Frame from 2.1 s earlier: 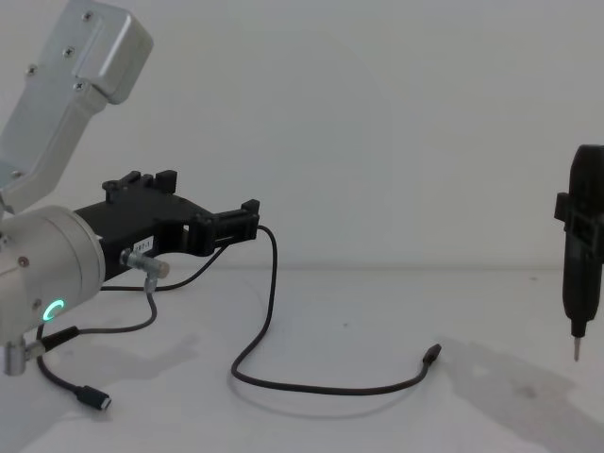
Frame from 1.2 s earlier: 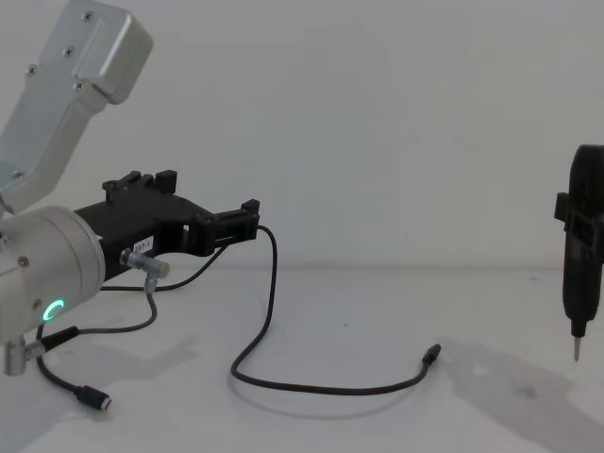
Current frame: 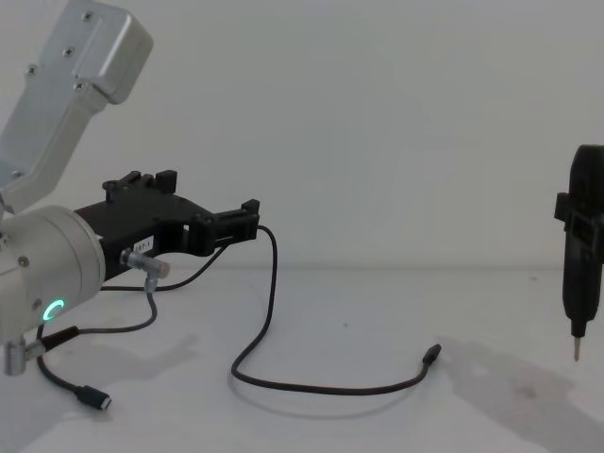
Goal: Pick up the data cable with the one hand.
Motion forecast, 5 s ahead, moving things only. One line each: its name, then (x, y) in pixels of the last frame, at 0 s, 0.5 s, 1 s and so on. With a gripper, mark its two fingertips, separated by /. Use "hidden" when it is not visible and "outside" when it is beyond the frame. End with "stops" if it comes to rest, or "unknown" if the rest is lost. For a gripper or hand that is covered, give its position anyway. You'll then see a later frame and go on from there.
black data cable: (257, 330) (257, 330) (257, 330) (257, 330) (257, 330) (257, 330) (257, 330) (257, 330) (257, 330) (255, 327) (240, 324)
robot's left gripper: (174, 185)/(252, 217) (201, 183)/(275, 224) (251, 199)/(313, 258) (295, 246)/(342, 323) (326, 292)/(365, 376) (329, 319)/(368, 401) (338, 337)/(377, 419) (343, 345)/(384, 427) (349, 356)/(386, 425) (358, 373)/(375, 405) (362, 385)/(365, 390)

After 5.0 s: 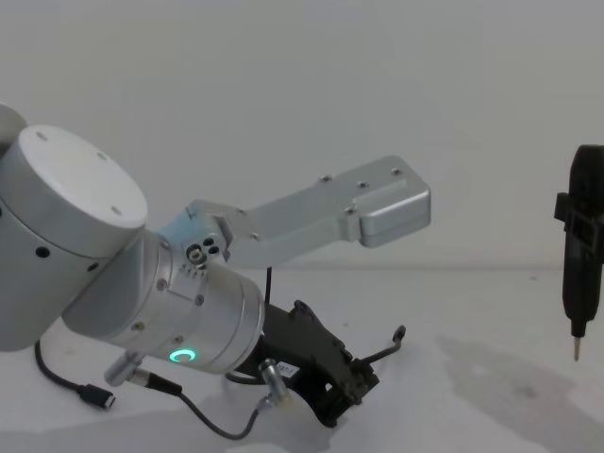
black data cable: (240, 324) (240, 315) (243, 304) (246, 296) stops
black test pen: (583, 243) (593, 192) (595, 115) (569, 79) (525, 84) (501, 89) (494, 94) (487, 100) (481, 104) stops
robot's left gripper: (362, 385)/(365, 390) (368, 361)/(371, 367) (371, 328)/(374, 334) (357, 310)/(360, 317) (353, 303)/(355, 310) stops
robot's right gripper: (564, 207)/(587, 204) (578, 166)/(602, 162) (590, 46)/outside (559, 13)/(581, 14) (520, 12)/(540, 16) (492, 21)/(512, 25) (474, 52)/(494, 54) (468, 64)/(488, 64) (464, 55)/(483, 55) (461, 55)/(480, 56) (467, 55)/(486, 56)

